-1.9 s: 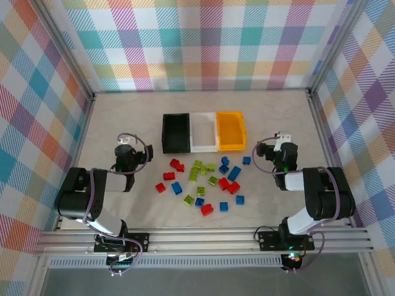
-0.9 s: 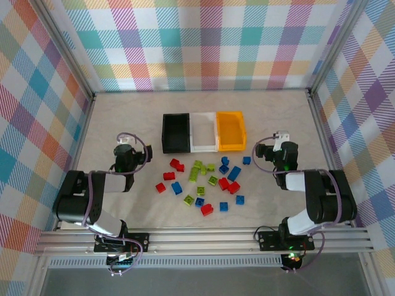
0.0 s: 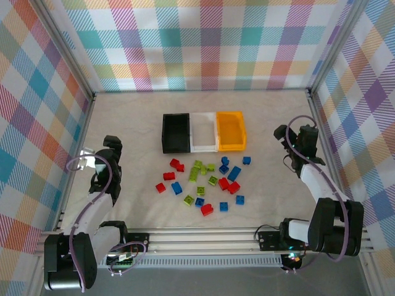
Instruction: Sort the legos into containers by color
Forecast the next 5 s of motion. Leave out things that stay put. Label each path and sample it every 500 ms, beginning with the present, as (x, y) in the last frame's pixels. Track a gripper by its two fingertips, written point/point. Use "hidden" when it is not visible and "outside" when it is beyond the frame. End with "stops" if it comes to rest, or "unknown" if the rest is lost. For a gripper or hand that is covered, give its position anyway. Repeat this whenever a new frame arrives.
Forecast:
small blue lego brick: (246, 160) (246, 160) (246, 160) (246, 161) hidden (226, 129) hidden hidden hidden hidden hidden
robot's left gripper: (104, 157)/(109, 138) (121, 143)/(133, 126) (139, 160)/(156, 147) (139, 160)/(155, 146) (140, 161)/(157, 148) (141, 166)/(157, 155) (150, 184)/(169, 179) (149, 195)/(165, 189) (148, 194)/(164, 188) (149, 193)/(156, 191) (154, 172)/(160, 170)
robot's right gripper: (280, 130)/(293, 145) (246, 147)/(265, 155) (241, 157)/(253, 159) (243, 158)/(249, 159) (233, 126)/(240, 128) (223, 121)/(238, 124) (228, 135)/(243, 138) stops

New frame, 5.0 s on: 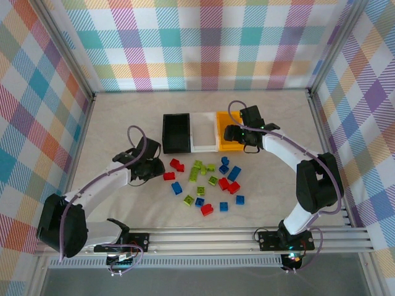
small blue lego brick: (225, 161) (225, 161) (225, 161) (225, 161) (225, 161) hidden hidden (232, 134) hidden hidden hidden
robot's left gripper: (154, 171)/(160, 169) (169, 133)/(175, 131) (168, 130)/(184, 124) (160, 149)/(179, 141) (151, 166)/(170, 157) (149, 169)/(168, 159) (149, 171)/(167, 162) (149, 172)/(167, 162) (154, 172)/(172, 164) (157, 177)/(176, 175) (163, 175)/(174, 174)
robot's right gripper: (227, 135)/(243, 138) (228, 138)/(244, 141) (229, 139)/(245, 142) (224, 158)/(241, 160) (221, 159)/(231, 159) (223, 156)/(228, 156) (227, 129)/(232, 129) (225, 129)/(237, 130) (221, 132)/(238, 133) (222, 142)/(239, 144) (222, 141)/(239, 143)

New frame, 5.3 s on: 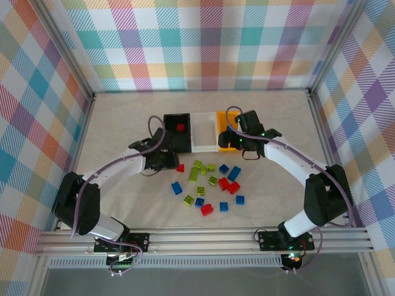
long blue lego brick: (234, 173) (234, 173) (234, 173) (234, 173) (234, 173) (237, 173) (236, 154) (233, 131) hidden hidden hidden
robot's left gripper: (165, 164)/(174, 163) (169, 131)/(178, 129) (166, 129)/(185, 125) (165, 149)/(186, 143) (155, 168)/(175, 161) (154, 168)/(174, 161) (154, 170)/(174, 163) (152, 173)/(172, 166) (154, 175)/(174, 169) (166, 185)/(184, 183) (173, 191)/(183, 191)
robot's right gripper: (222, 141)/(239, 143) (223, 144)/(240, 145) (224, 144)/(242, 146) (229, 162)/(244, 164) (228, 172)/(242, 173) (234, 174)/(242, 175) (232, 148)/(239, 149) (228, 128)/(235, 129) (224, 125)/(240, 127) (226, 146)/(243, 147) (227, 143)/(244, 145)

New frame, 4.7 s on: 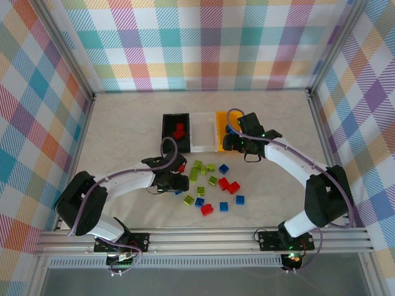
medium blue lego brick: (177, 188) hidden hidden hidden (223, 126) hidden (223, 126) stops
robot's left gripper: (169, 188)/(184, 187) (174, 191)/(182, 190) (186, 168)/(194, 168) (222, 130)/(229, 130) (223, 114)/(240, 115) (223, 128)/(240, 132) (187, 142)/(208, 149) (170, 193)/(189, 196) (179, 202)/(196, 208) (177, 201)/(191, 207) (180, 197)/(194, 204)
robot's right gripper: (227, 144)/(244, 146) (227, 143)/(244, 145) (233, 144)/(250, 147) (238, 149)/(256, 152) (239, 149)/(257, 152) (238, 148)/(256, 151) stops

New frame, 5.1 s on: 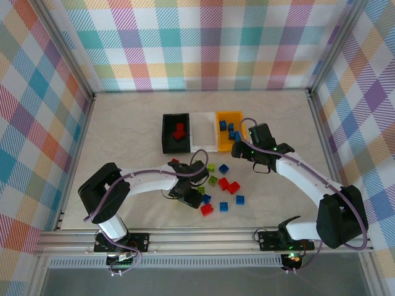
small green lego brick: hidden (186, 199) hidden hidden hidden (206, 125) (206, 125) (206, 125) (206, 125) hidden hidden
small green lego brick: (213, 181) (213, 181) (213, 181) (213, 181) (213, 181) (213, 181) (213, 181) (213, 181) hidden hidden (207, 134)
robot's left gripper: (180, 196)/(194, 203) (182, 193)/(195, 199) (181, 197)/(188, 200) (189, 156)/(195, 157) (196, 138)/(206, 139) (184, 142)/(205, 143) (156, 177)/(178, 175) (154, 178)/(175, 174) (152, 177)/(174, 173) (153, 179)/(174, 175) (152, 181)/(173, 177)
robot's right gripper: (236, 150)/(253, 153) (236, 150)/(254, 153) (236, 150)/(254, 153) (236, 150)/(253, 153) (236, 151)/(254, 154) (223, 160)/(237, 160) (203, 172)/(215, 169) (206, 181)/(217, 176) (209, 183)/(216, 179) (205, 149)/(211, 146) (200, 128)/(213, 127)

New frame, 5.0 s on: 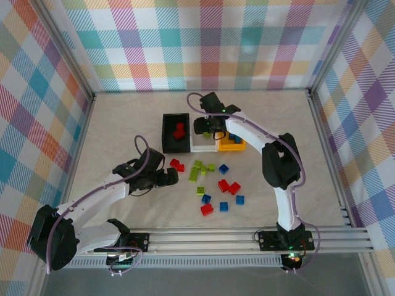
small green lego brick: (203, 170) hidden hidden hidden hidden hidden (206, 140) stops
robot's left gripper: (152, 181)/(173, 177) (152, 180)/(173, 176) (151, 182)/(172, 178) (150, 183)/(172, 178) (151, 184)/(172, 179) (156, 182)/(177, 178) (165, 175)/(185, 173) (184, 175)/(198, 178) (190, 174)/(196, 176) (187, 172)/(193, 174) (194, 136)/(200, 136)
robot's right gripper: (200, 128)/(213, 126) (202, 165)/(217, 160) (200, 177)/(212, 174) (201, 172)/(209, 171) (204, 173)/(208, 172) (203, 138)/(208, 138) (202, 136)/(213, 135) (217, 151)/(229, 150) (222, 147)/(234, 146) (223, 146)/(234, 146) (226, 147)/(238, 148)

